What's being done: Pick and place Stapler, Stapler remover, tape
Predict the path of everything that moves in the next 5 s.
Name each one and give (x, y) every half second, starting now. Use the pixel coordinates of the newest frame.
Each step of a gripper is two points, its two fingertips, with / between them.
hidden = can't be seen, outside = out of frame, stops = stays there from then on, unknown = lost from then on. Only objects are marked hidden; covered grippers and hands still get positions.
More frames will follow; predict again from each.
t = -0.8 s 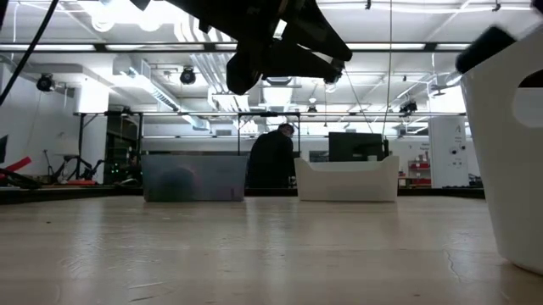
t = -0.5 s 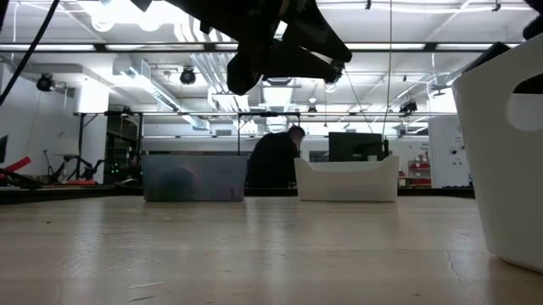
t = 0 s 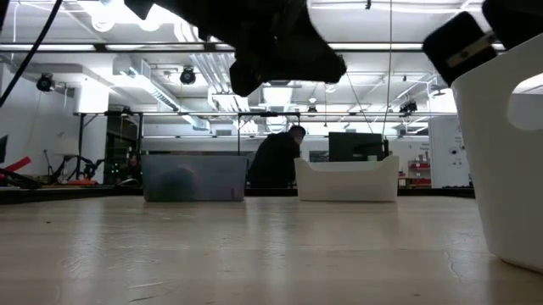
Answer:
robot's left gripper: (343, 74)/(348, 68) (296, 70)/(296, 70) (211, 72)/(211, 71) (176, 62)/(174, 60) (145, 60)/(142, 57) (138, 57)/(136, 54) (138, 75)/(135, 73) stops
robot's right gripper: outside (442, 4)/(442, 4) (399, 34)/(399, 34) (430, 30)/(429, 30) (450, 35)/(450, 35) (462, 62)/(462, 62) (463, 71)/(462, 71) (463, 77)/(462, 77) stops

